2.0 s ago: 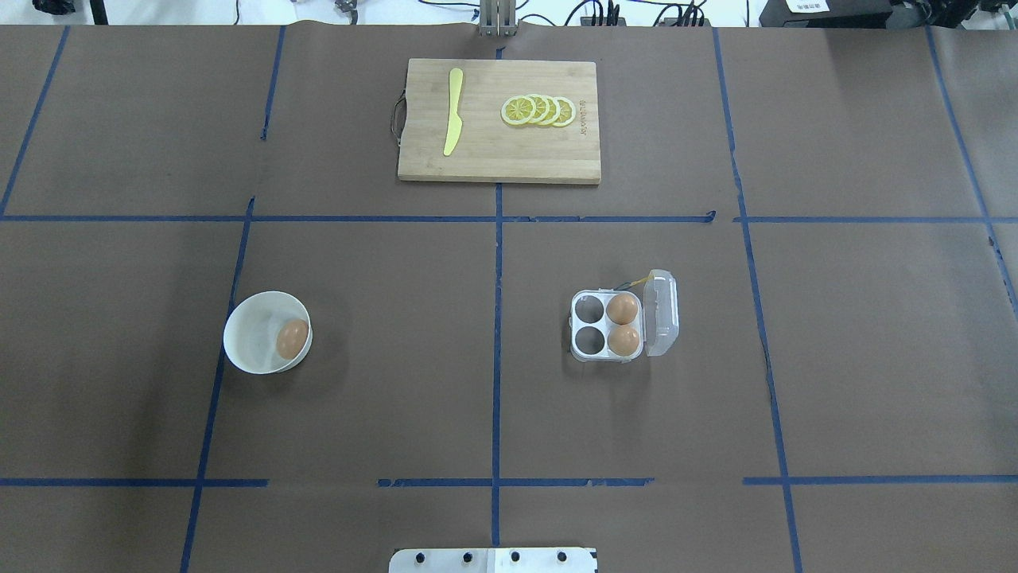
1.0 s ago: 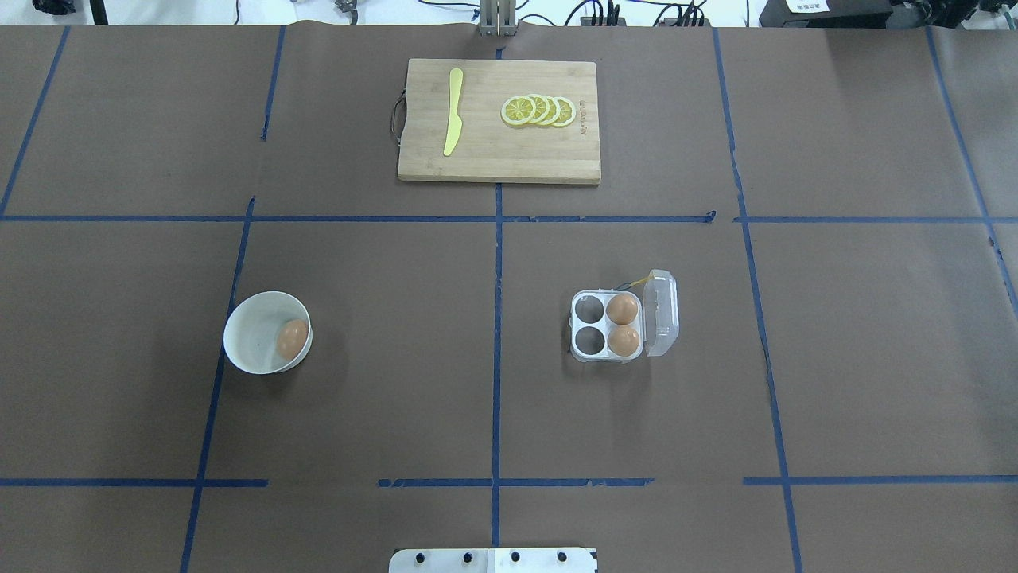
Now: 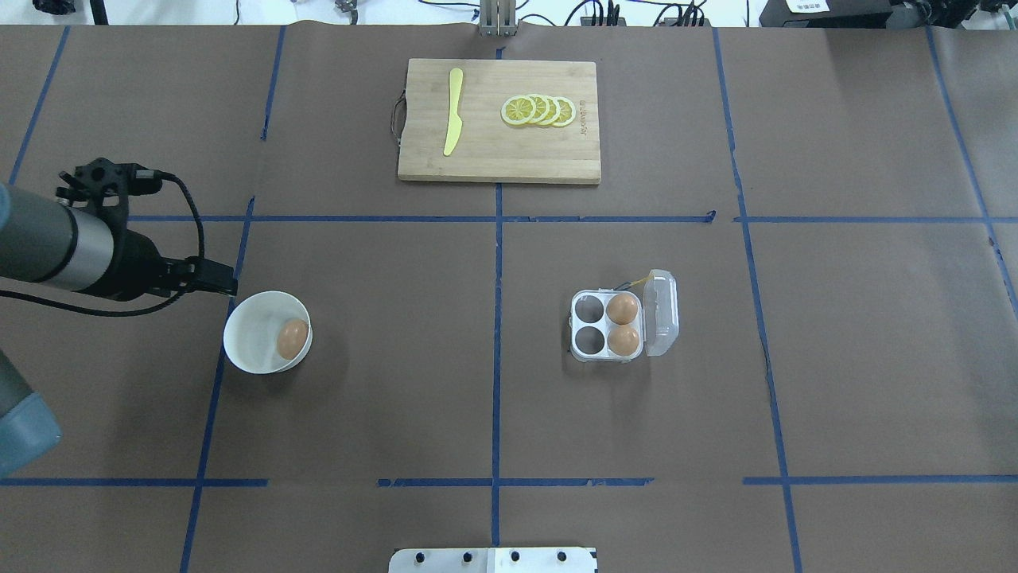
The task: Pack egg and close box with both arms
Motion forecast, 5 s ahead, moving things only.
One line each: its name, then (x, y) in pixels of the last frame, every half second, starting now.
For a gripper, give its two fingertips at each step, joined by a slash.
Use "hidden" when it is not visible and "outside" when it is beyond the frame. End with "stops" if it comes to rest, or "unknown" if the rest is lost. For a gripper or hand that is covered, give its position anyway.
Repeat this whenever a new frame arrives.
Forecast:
brown egg: (293, 337) (293, 337) (293, 337) (293, 337) (290, 344) (282, 348) (266, 351) (268, 350) (275, 340) (298, 295) (386, 284)
robot's left gripper: (186, 292)/(247, 291) (216, 307)/(275, 305) (228, 327)/(286, 327) (238, 332)/(294, 332) (246, 340)/(302, 341) (248, 342)/(299, 343) (248, 343)/(296, 344) (253, 342)/(292, 342) (258, 340)/(287, 341) (254, 302)/(286, 301) (393, 245)/(425, 237)

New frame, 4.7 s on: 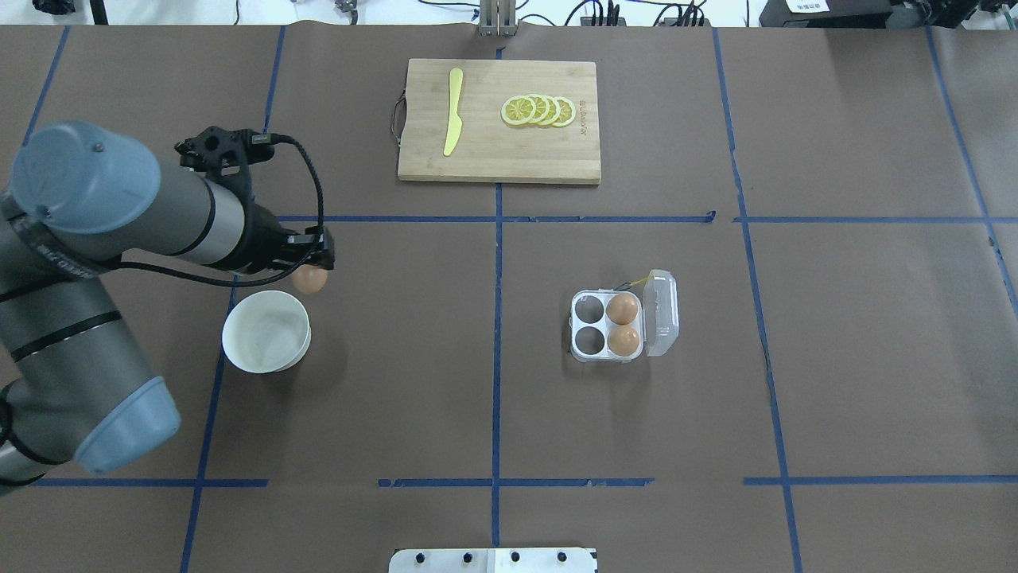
brown egg: (309, 274) (456, 294) (596, 314) (595, 325) (593, 334) stops
robot's left gripper: (297, 266)/(329, 263) (482, 257)/(512, 248) (583, 304)/(613, 299) (591, 315)/(620, 310) (565, 294)/(620, 284) (523, 260)/(583, 248) (406, 222)/(471, 216) (243, 117)/(318, 114) (112, 59)/(193, 68) (78, 61)/(159, 76) (51, 83)/(130, 102)
robot's right gripper: outside outside outside outside outside outside (966, 206)/outside (840, 270)/(858, 273) (745, 314)/(745, 314) (625, 318)/(625, 318) (570, 296)/(576, 297)

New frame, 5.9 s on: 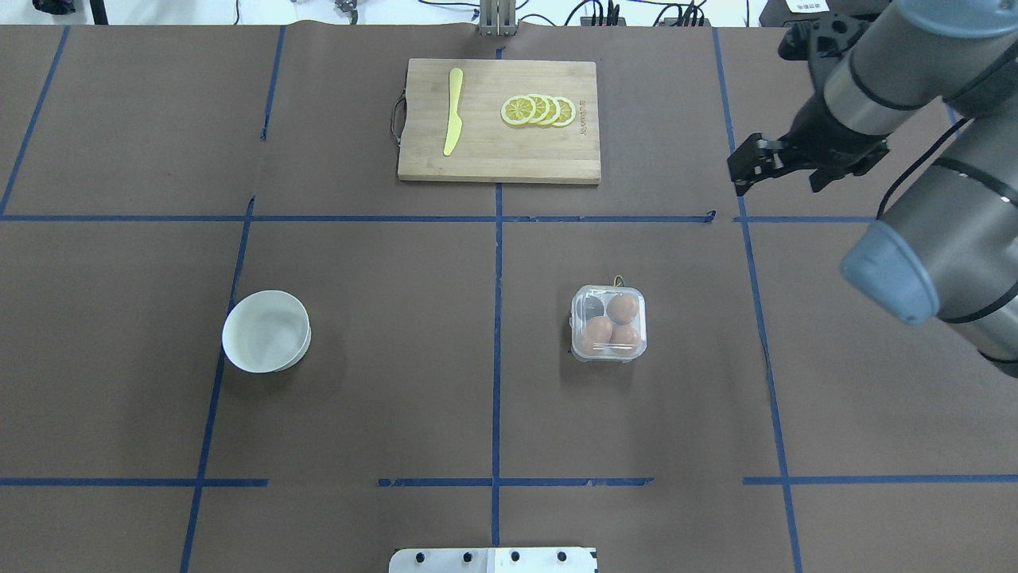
robot's right gripper: (734, 192)/(803, 189) (937, 177)/(1003, 167) outside outside outside outside outside stops

